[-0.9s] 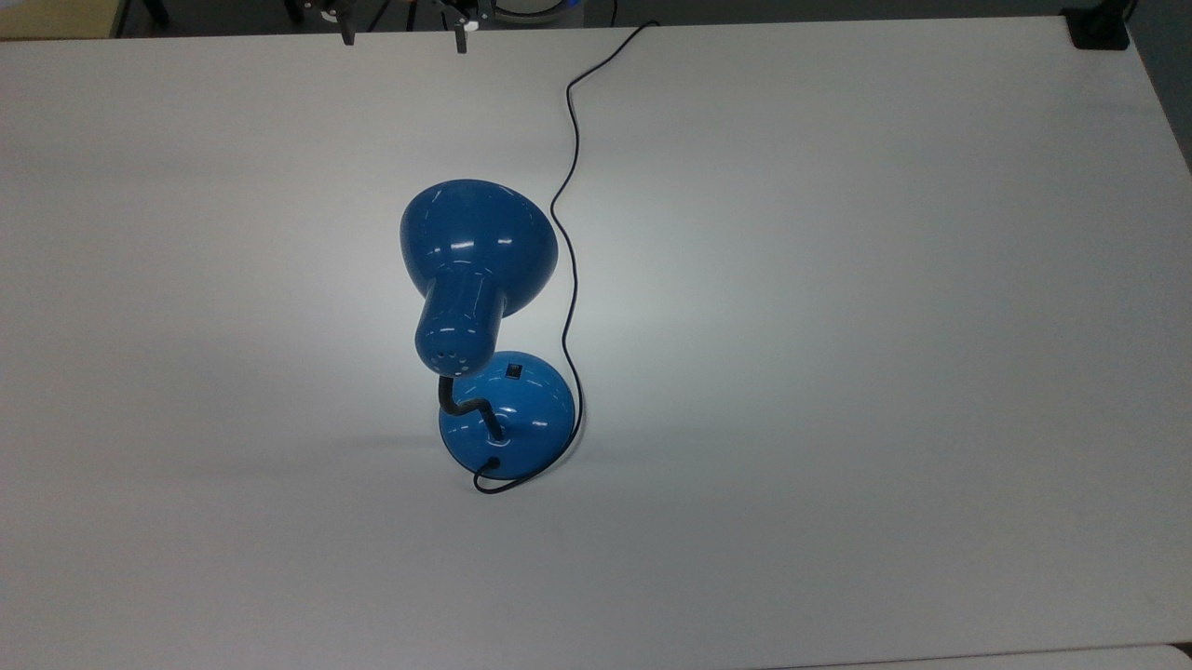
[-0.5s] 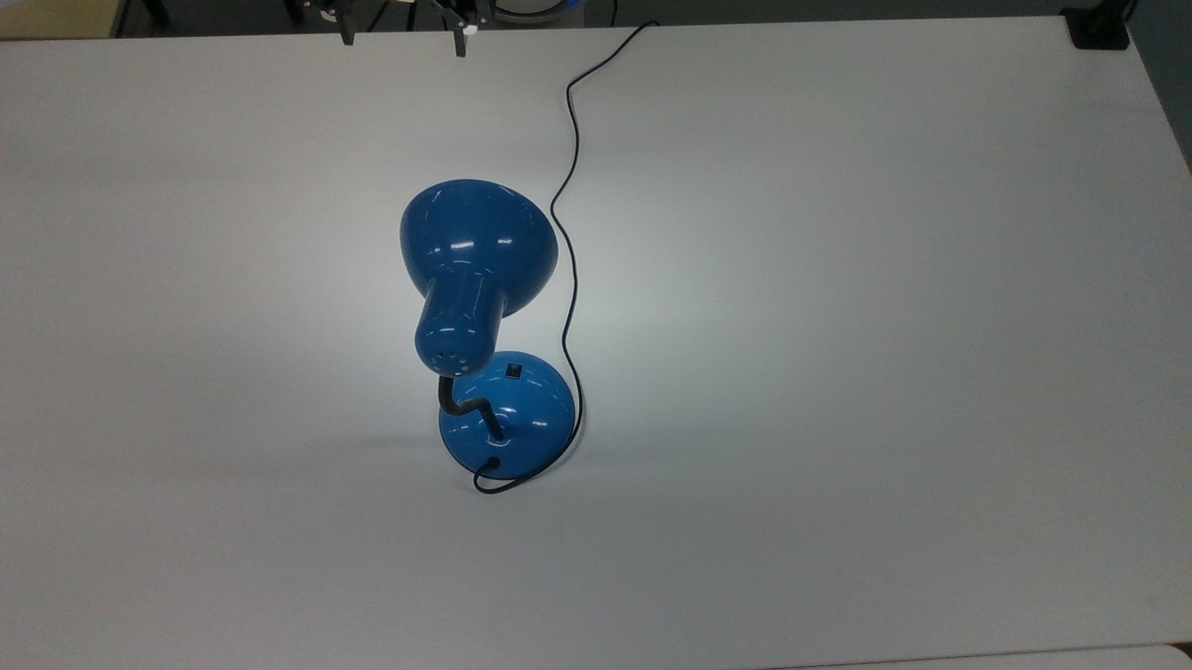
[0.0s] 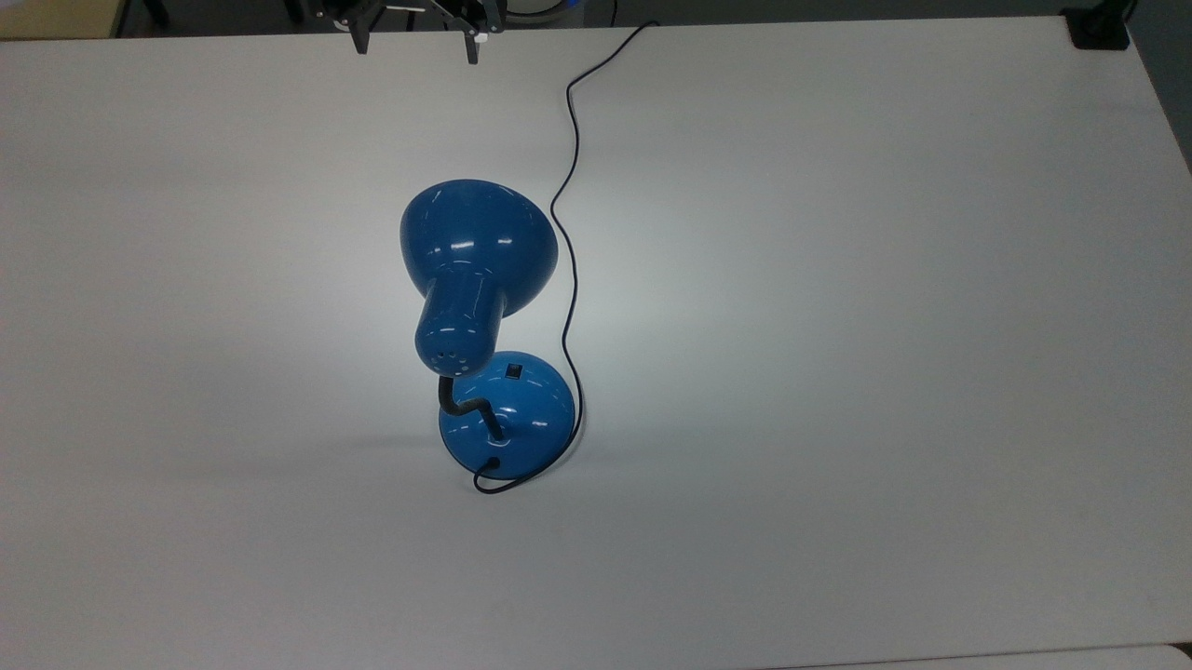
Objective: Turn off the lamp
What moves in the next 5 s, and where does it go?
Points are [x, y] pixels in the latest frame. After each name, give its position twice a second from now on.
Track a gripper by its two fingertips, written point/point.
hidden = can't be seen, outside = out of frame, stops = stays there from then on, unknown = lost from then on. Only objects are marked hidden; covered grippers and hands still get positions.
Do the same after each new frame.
gripper: [370, 51]/[468, 59] [364, 53]/[461, 54] [392, 85]/[445, 81] [436, 193]/[437, 193] [490, 286]/[491, 286] [496, 324]/[496, 324] [493, 343]/[493, 342] [501, 360]/[501, 360] [510, 366]/[511, 366] [523, 372]/[524, 371] [526, 369]/[527, 368]

